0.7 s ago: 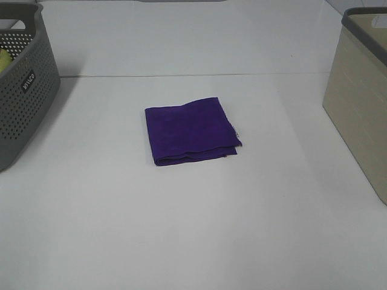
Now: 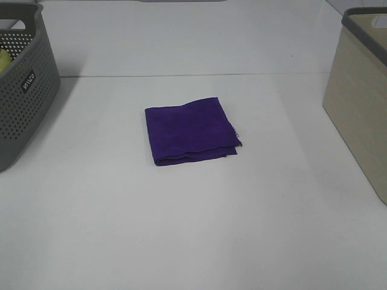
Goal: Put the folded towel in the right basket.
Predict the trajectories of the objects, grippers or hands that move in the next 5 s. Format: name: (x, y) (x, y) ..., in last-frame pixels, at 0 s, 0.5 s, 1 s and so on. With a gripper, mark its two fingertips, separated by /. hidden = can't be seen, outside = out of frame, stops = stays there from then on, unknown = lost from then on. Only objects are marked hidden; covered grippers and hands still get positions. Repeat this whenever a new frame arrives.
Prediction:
folded purple towel: (191, 131) (191, 131) (191, 131) (191, 131) (191, 131) (191, 131) (191, 131) (177, 134) (130, 131) (162, 75) hidden
black robot gripper: outside outside outside (339, 27)/(385, 35) (280, 68)/(323, 79) (221, 111)/(260, 124) (214, 120)/(252, 131) (177, 130)/(210, 133) (149, 140)/(152, 143) (163, 61)/(167, 63) outside

